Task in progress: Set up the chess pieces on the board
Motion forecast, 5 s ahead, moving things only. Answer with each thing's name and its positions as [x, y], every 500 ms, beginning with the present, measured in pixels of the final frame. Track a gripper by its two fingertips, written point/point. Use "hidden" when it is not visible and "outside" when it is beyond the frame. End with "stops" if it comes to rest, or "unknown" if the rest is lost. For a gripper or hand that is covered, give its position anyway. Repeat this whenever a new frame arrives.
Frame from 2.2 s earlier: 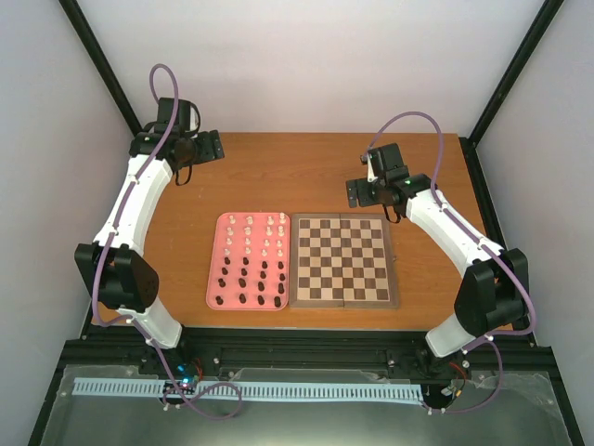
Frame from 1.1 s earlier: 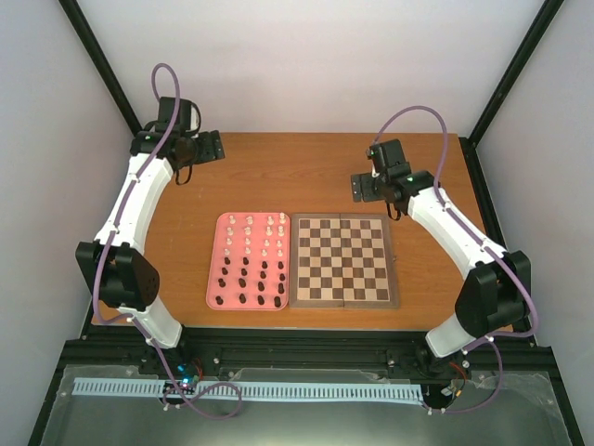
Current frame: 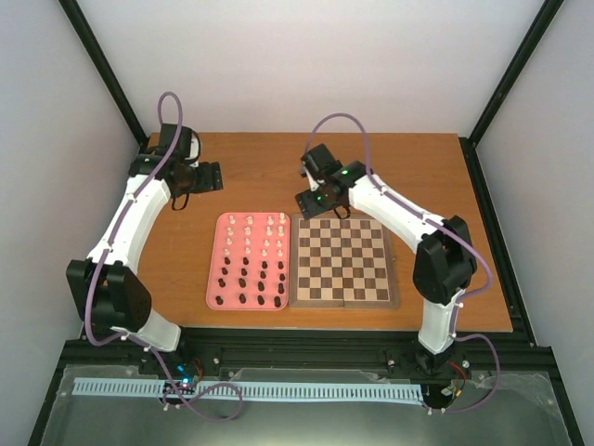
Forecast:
robot's left gripper: [189, 186]/[221, 180] [190, 198]/[221, 193] [190, 198]/[221, 193] [190, 200]/[221, 195] [192, 202]/[223, 197] stops
robot's right gripper: [304, 209]/[330, 198] [298, 223]/[315, 215] [279, 208]/[295, 201] [275, 212]/[288, 207] [275, 212]/[286, 208] [277, 216]/[287, 212] [278, 220]/[286, 217] [279, 220]/[283, 218] [281, 219]/[283, 218] [288, 196]/[290, 195] [363, 211]/[366, 210]

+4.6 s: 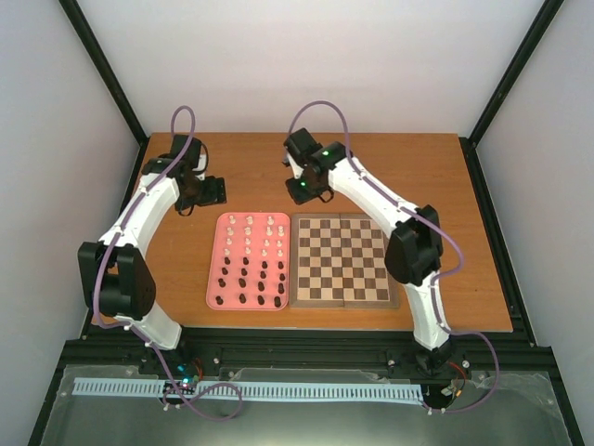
white chess piece: hidden [377, 227] [378, 228] [381, 234] [382, 244] [380, 249] stops
robot's right gripper: [300, 196]/[303, 195] [369, 218]/[372, 217] [382, 225]/[384, 225] [382, 236]/[384, 236] [382, 247]/[385, 247] [379, 248]/[382, 248] [378, 248]/[381, 248] [372, 249]/[381, 249] stops

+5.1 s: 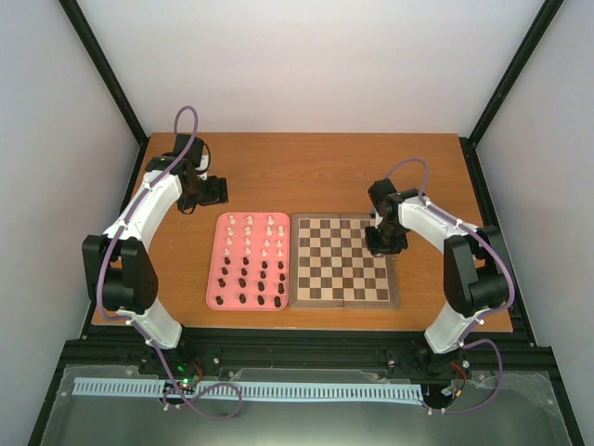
robot's right gripper: [373, 253]/[383, 253] [370, 234]/[385, 233] [307, 199]/[320, 196] [275, 222]/[288, 216] [275, 227]/[287, 222] [265, 217]/[276, 212] [264, 217]/[272, 213] [266, 221]/[272, 219] [268, 219]/[269, 218] [291, 198]/[292, 197] [364, 228]/[366, 228]

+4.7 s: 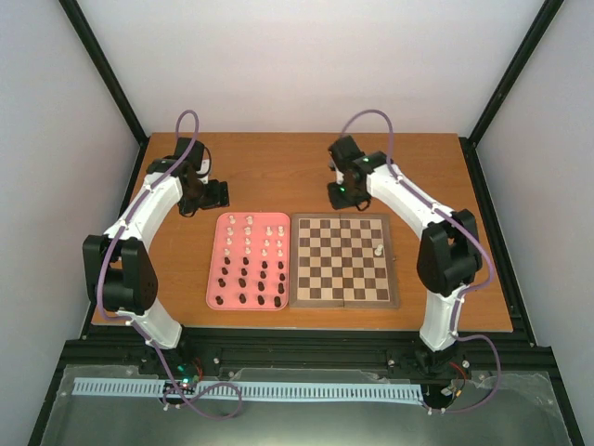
robot's left gripper: [199, 208]/[228, 203] [199, 208]/[229, 203] [200, 208]/[229, 203] [200, 208]/[229, 203] [200, 208]/[229, 203] [200, 208]/[229, 203] [199, 208]/[229, 203] [185, 211]/[216, 205] [172, 217]/[202, 205] stops
robot's right gripper: [340, 203]/[341, 203] [370, 234]/[371, 234] [377, 239]/[379, 239] [376, 237]/[378, 237] [375, 239]/[382, 239] [369, 233]/[385, 232] [308, 197]/[322, 194] [257, 204]/[269, 200] [244, 218]/[254, 215] [245, 218]/[255, 215] [243, 223]/[252, 219]

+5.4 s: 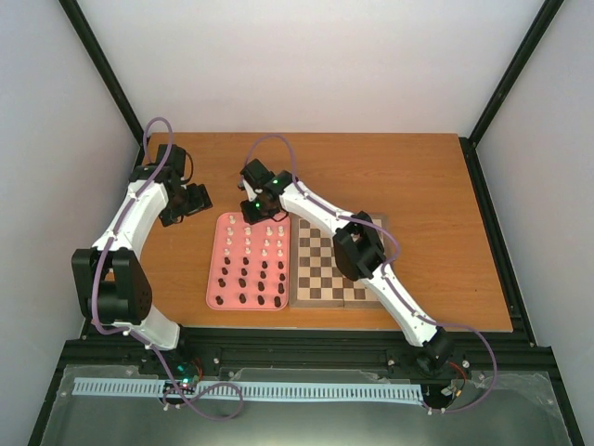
robot's right gripper: [245, 221]/[253, 218] [248, 220]/[250, 219] [250, 217]/[251, 217] [285, 194]/[286, 194] [360, 213]/[361, 213] [374, 228]/[375, 228] [379, 231]/[380, 231] [377, 230]/[378, 230] [376, 231]/[378, 231] [373, 232]/[379, 232] [365, 216]/[384, 215]

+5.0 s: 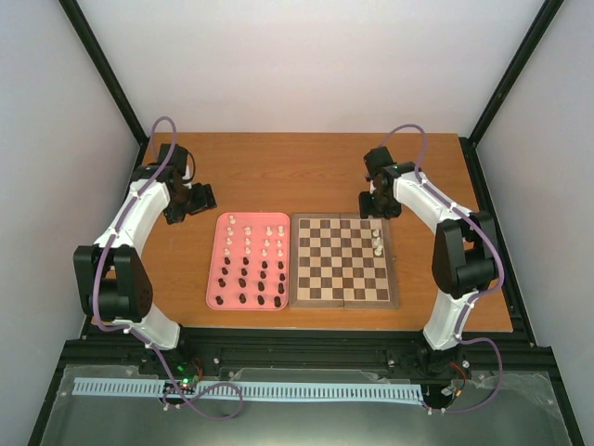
white chess piece: [232, 219] [232, 219] [232, 219] [232, 219] [232, 219] [232, 219] [258, 209] [320, 222] [343, 232] [343, 237] [343, 239]
robot's left gripper: [185, 216]/[215, 206] [211, 222]/[232, 217] [224, 215]/[238, 213] [230, 215]/[239, 214] [231, 220]/[237, 219] [234, 219]/[234, 219] [266, 187]/[266, 187] [336, 216]/[336, 216] [344, 233]/[345, 233] [340, 237]/[345, 239] [326, 227]/[349, 238]
robot's right gripper: [365, 215]/[384, 214] [374, 201]/[393, 201] [379, 199]/[398, 200] [380, 199]/[399, 200] [381, 199]/[400, 200] [381, 199]/[400, 200] [386, 200]/[405, 203] [399, 201]/[418, 204] stops

